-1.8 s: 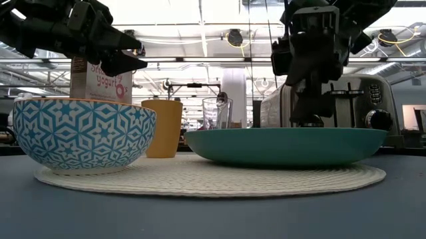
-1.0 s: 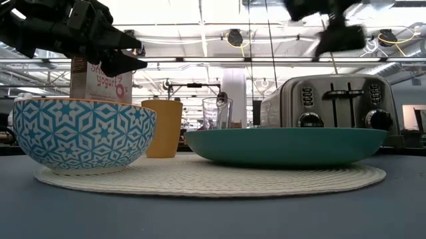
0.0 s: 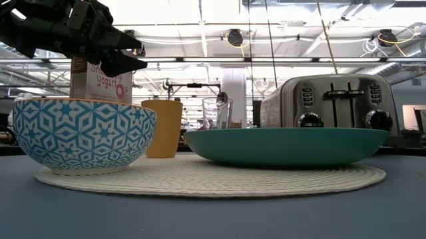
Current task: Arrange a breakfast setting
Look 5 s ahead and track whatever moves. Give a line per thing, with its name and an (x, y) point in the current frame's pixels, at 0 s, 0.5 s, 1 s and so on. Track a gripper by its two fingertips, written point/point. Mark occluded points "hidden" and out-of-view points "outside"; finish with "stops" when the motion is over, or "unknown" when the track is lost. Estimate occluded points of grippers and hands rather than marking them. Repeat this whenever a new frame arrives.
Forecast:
dark red pear: hidden hidden hidden hidden hidden hidden hidden hidden hidden (423, 17) (311, 25)
robot's right gripper: outside outside outside outside outside outside outside outside outside outside outside/(310, 36)

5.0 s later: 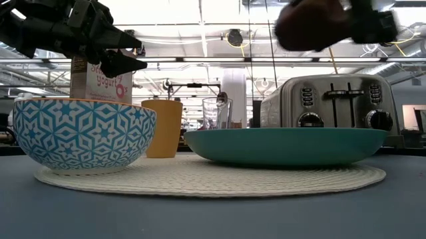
dark red pear: (311, 25) (273, 68) (235, 111) (233, 118) (231, 124) (228, 127) (227, 126) stops
robot's right gripper: outside/(310, 36) (227, 45)/(245, 74) (220, 102)/(240, 121) (215, 122)/(236, 139) (215, 123)/(236, 139) (212, 120)/(238, 141) (212, 120)/(239, 141) (214, 89)/(238, 114) (208, 54)/(227, 80) (204, 50)/(221, 73) (209, 53)/(224, 72)

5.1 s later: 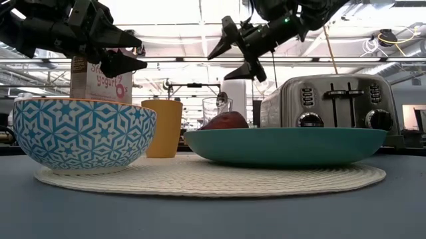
robot's right gripper: (210, 54)/(225, 72) (213, 56)/(228, 74) (216, 48)/(233, 65) (213, 56)/(232, 72) (208, 69)/(227, 84) (210, 72)/(229, 86) (216, 77)/(235, 89) (219, 81)/(238, 90) (212, 92)/(229, 99) (215, 92)/(226, 98) (217, 93)/(225, 97)

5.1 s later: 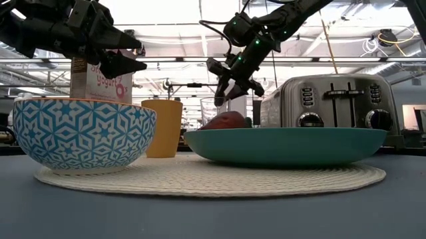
spoon with light blue handle: (218, 118) (215, 118) (209, 113) (203, 103) (197, 85) (182, 70) (177, 63) (168, 47) (164, 40) stops
clear drinking glass: (215, 123) (213, 123) (205, 124) (198, 124) (194, 127) (182, 139) (176, 143) stops
robot's left gripper: (147, 67)/(141, 45) (147, 67)/(141, 45) (146, 68)/(140, 47) (147, 65)/(141, 42) (154, 40)/(148, 10) (167, 42)/(166, 16) (160, 58)/(165, 40) (163, 55)/(170, 33) (163, 55)/(169, 33) (165, 50)/(167, 39) (166, 46)/(166, 44)
robot's right gripper: (218, 94)/(224, 97) (220, 94)/(222, 96) (221, 94)/(222, 94) (222, 79)/(222, 79) (213, 62)/(213, 62) (203, 52)/(203, 52) (196, 44)/(196, 44) (185, 23)/(185, 23) (183, 20)/(183, 20) stops

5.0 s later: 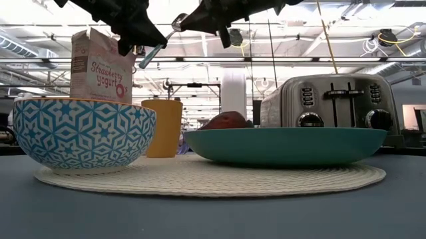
spoon with light blue handle: (164, 40) (164, 40) (162, 39) (159, 37) (130, 33) (92, 46) (54, 82) (23, 118) (23, 150) (25, 156) (25, 160)
robot's left gripper: (166, 46)/(166, 44) (166, 46)/(166, 44) (166, 46)/(166, 44) (162, 45)/(162, 43) (129, 34)/(130, 32) (98, 45)/(99, 42) (71, 80)/(73, 76) (44, 123)/(47, 119) (27, 150)/(31, 147) outside/(7, 159) outside/(6, 160)
robot's right gripper: (183, 20)/(183, 20) (183, 20)/(183, 20) (181, 17)/(185, 25) (183, 25)/(189, 37) (187, 34)/(193, 43) (193, 44)/(197, 51) (195, 47)/(199, 54) stops

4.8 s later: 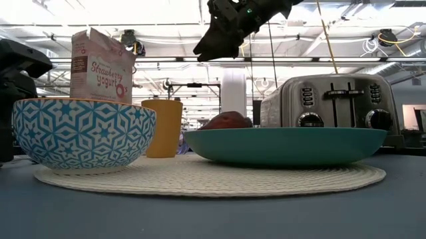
robot's left gripper: outside/(7, 160) outside/(6, 160) outside/(11, 156) outside/(13, 135) outside outside/(3, 57) outside/(4, 57) outside/(3, 57) outside/(6, 57) outside/(13, 55) outside/(14, 51)
robot's right gripper: (195, 47)/(199, 54) (195, 47)/(199, 54) (194, 46)/(198, 53) (192, 43)/(197, 50) (192, 39)/(192, 44) (192, 36)/(194, 41) (191, 34)/(194, 42) (190, 32)/(194, 43) (196, 35)/(195, 44) (191, 45)/(187, 52) (184, 102)/(177, 104)

